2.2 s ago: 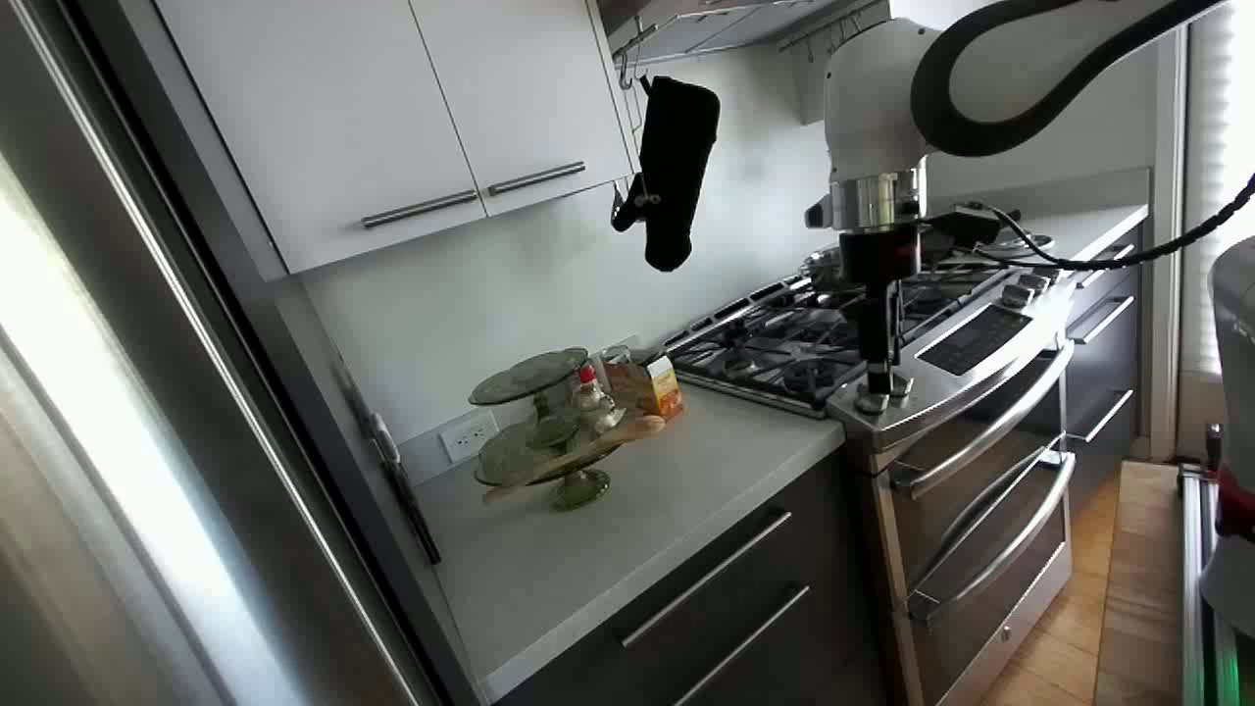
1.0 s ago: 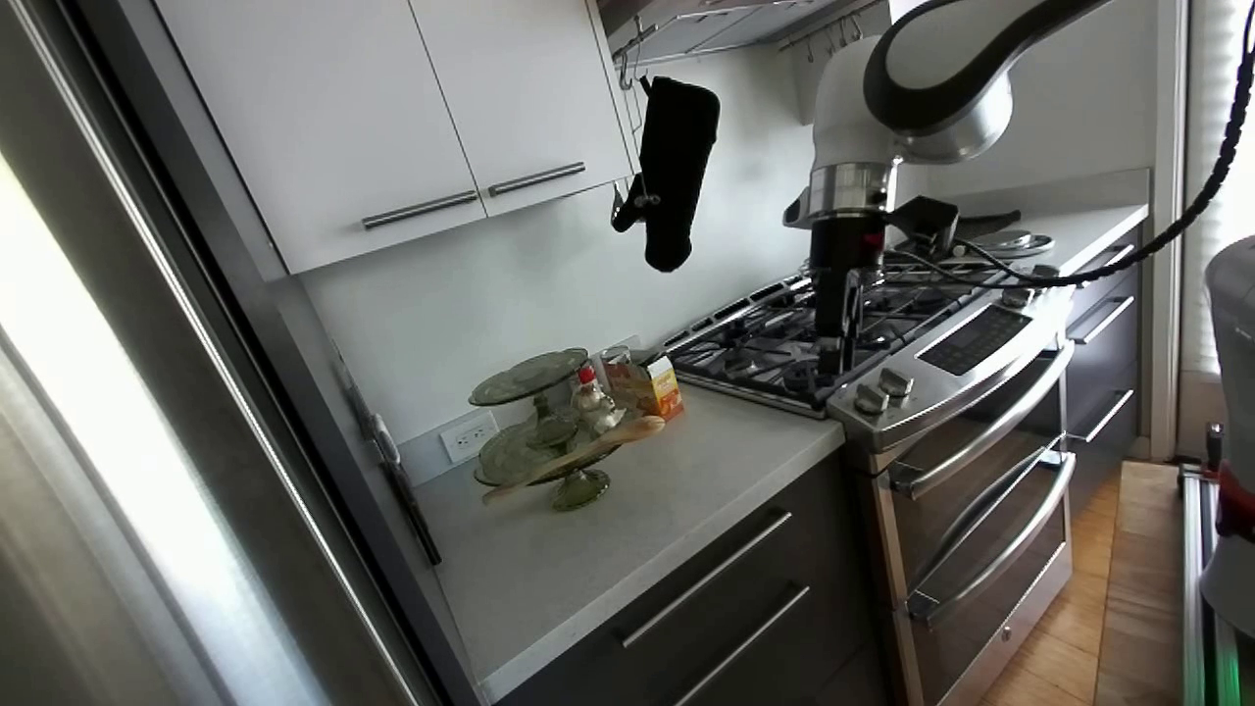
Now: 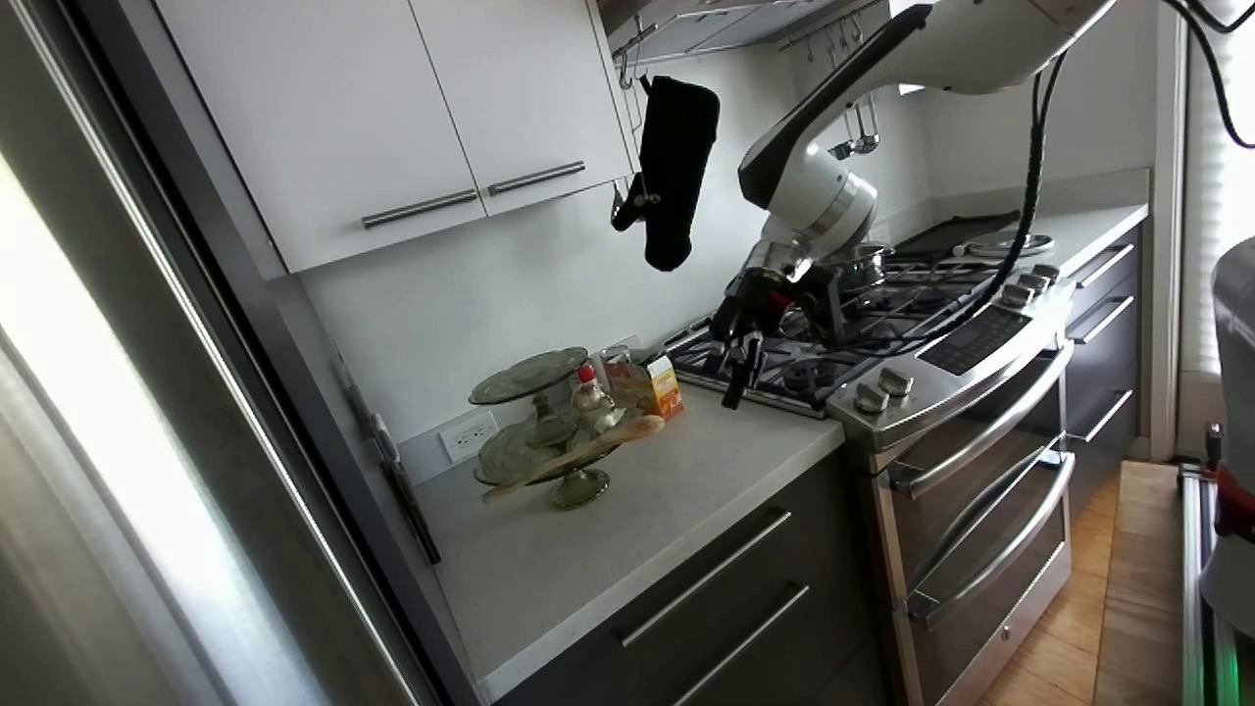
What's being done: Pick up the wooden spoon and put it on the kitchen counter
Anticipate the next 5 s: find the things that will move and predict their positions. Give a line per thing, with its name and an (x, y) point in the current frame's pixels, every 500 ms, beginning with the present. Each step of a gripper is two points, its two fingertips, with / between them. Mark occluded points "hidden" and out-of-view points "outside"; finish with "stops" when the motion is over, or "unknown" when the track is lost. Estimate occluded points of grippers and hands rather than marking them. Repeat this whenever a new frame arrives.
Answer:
gripper: (729, 409)/(711, 378) (726, 413)/(706, 384) (697, 402)/(675, 369) (677, 411)/(654, 378) (671, 419)/(648, 387) (669, 430)/(646, 395) (666, 431)/(645, 390) (657, 431)/(637, 388) (651, 432)/(632, 387) (647, 426)/(630, 379) (637, 414)/(628, 386)

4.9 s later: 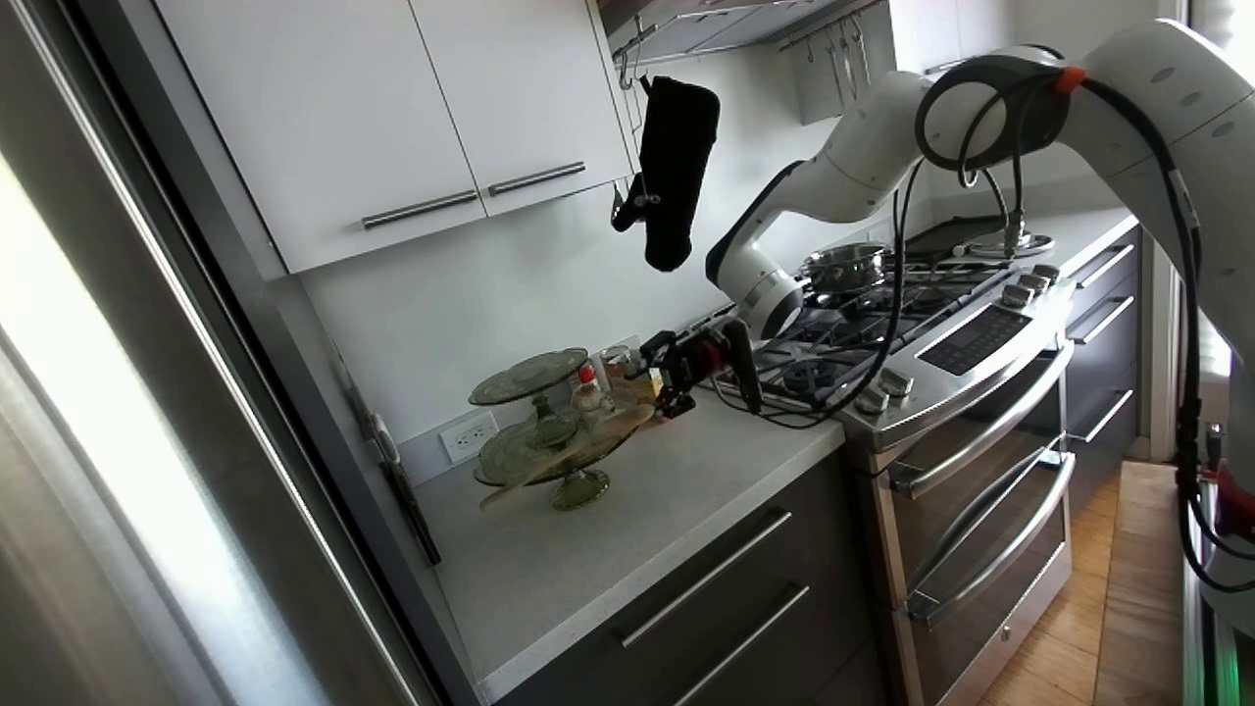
wooden spoon: (577, 449) (572, 443) (569, 435) (593, 444) (618, 451) (636, 455) (641, 461) (647, 464) (654, 471) (655, 476) (656, 481)
gripper: (641, 418)/(628, 382) (632, 404)/(629, 396) (632, 393)/(631, 390) (647, 385)/(646, 381) (684, 402)/(683, 399) (695, 418)/(694, 415) (693, 423)/(690, 416) (702, 434)/(688, 406) (715, 447)/(692, 420) (721, 447)/(694, 432) (731, 412)/(702, 412)

